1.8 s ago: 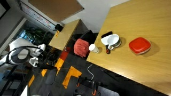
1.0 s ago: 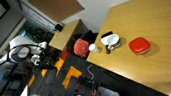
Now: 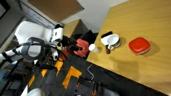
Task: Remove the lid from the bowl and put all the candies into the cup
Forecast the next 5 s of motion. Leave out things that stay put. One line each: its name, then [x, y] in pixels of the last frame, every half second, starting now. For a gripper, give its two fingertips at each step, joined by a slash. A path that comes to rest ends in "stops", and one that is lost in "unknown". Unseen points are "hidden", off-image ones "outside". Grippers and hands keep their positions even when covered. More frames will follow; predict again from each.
gripper: [82, 49]/[77, 43] [92, 53]/[87, 46] [95, 51]/[89, 44] [115, 48]/[107, 40] [133, 49]/[123, 40] [146, 53]/[134, 43] [146, 53]/[134, 44] [146, 53]/[137, 46] [148, 53]/[142, 48] [147, 52]/[143, 49] [146, 51]/[143, 49]

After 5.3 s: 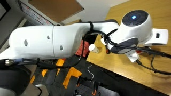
red plastic lid: [140, 45] [139, 41] [131, 31] [128, 28] [132, 33] [135, 36] [135, 36] hidden hidden hidden hidden
gripper: [145, 50]/[144, 50] [147, 46]/[146, 45] [139, 34]/[138, 33] [134, 30]/[133, 30] [139, 33]/[138, 32] [144, 33]/[136, 30] [151, 43]/[137, 37] [149, 54]/[137, 46] [148, 56]/[138, 47] [150, 56]/[140, 47] [153, 54]/[145, 48]

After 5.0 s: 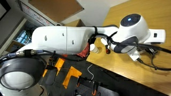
clear plastic bowl: [140, 46] [140, 45] [135, 40] [129, 35] [123, 32] [121, 32] [119, 32] [119, 32] [121, 33] [122, 35] [122, 35]
green and silver wrapped candies: [139, 47] [139, 46] [135, 41] [128, 36] [123, 32] [122, 33] [121, 33] [121, 34] [123, 35] [124, 36] [124, 36]
gripper: [153, 54]/[145, 48] [150, 50]/[148, 49] [147, 46]/[146, 44] [137, 36]/[136, 35] [129, 31]/[128, 30] [125, 31]/[124, 30] [123, 31]/[122, 31] [121, 31]/[120, 31] [121, 32]/[121, 32] [122, 34]/[121, 34] [122, 33]/[122, 33]

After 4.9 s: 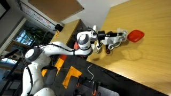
clear plastic bowl: [122, 35] [120, 34] [116, 33] [114, 31] [113, 31] [113, 31] [112, 31] [113, 31] [118, 30] [124, 30] [126, 29]
green and silver wrapped candies: [124, 36] [123, 35] [119, 34] [116, 35] [114, 37] [114, 39] [114, 40] stops
gripper: [122, 33]/[122, 33] [120, 33]/[120, 33] [115, 31]/[115, 31] [111, 29]/[111, 29] [109, 28]/[110, 28] [109, 28]/[110, 28] [107, 28]/[108, 28] [107, 28]/[108, 28] [114, 27]/[115, 28] [122, 28]/[123, 28] [125, 28]/[125, 27]

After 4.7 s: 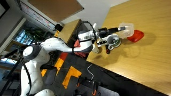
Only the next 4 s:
clear plastic bowl: [126, 30] [126, 29] [128, 30] [131, 33] [133, 35] [130, 38] [129, 42] [133, 43] [137, 44]
gripper: [125, 28]/[125, 28] [125, 28]/[125, 27] [132, 34]/[132, 33] [133, 36]/[133, 35] [134, 38]/[134, 37] [132, 45]/[132, 44] [130, 50]/[130, 48] [137, 51]/[137, 50] [140, 51]/[140, 50]

